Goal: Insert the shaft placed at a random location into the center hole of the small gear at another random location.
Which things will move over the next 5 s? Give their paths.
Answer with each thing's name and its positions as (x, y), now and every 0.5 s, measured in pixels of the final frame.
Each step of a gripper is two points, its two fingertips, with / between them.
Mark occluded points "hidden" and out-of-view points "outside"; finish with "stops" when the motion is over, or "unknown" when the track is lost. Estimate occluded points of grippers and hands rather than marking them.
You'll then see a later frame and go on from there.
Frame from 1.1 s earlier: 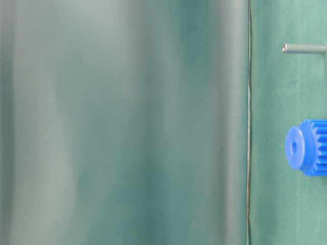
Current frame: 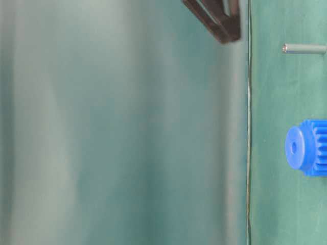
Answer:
silver metal shaft: (305, 48) (305, 48) (304, 48) (287, 48) (271, 47) (258, 60) (256, 116) (258, 151) (266, 150) (263, 151) (260, 151)
black robot gripper: (237, 39)/(225, 42) (292, 53)/(274, 52) (289, 55)/(280, 54) (271, 54)/(264, 53) (253, 54)/(248, 53) (238, 67)/(236, 66) (237, 123)/(234, 121) (239, 158)/(237, 155) (247, 159)/(245, 156) (244, 159)/(242, 156) (240, 159)/(238, 156)

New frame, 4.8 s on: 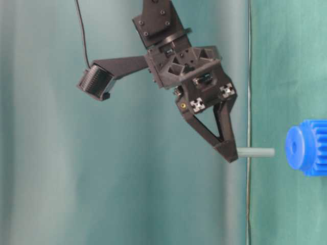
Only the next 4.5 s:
silver metal shaft: (252, 152) (268, 150) (273, 150) (273, 150) (285, 149) (297, 149) (309, 148) stops
black robot gripper: (233, 160)/(231, 157) (249, 158)/(247, 155) (254, 158)/(252, 155) (255, 159)/(252, 156) (265, 157)/(263, 154) (276, 155)/(273, 152) (287, 154)/(284, 151) (287, 154)/(284, 151) (293, 159)/(276, 146) (259, 158)/(244, 145)

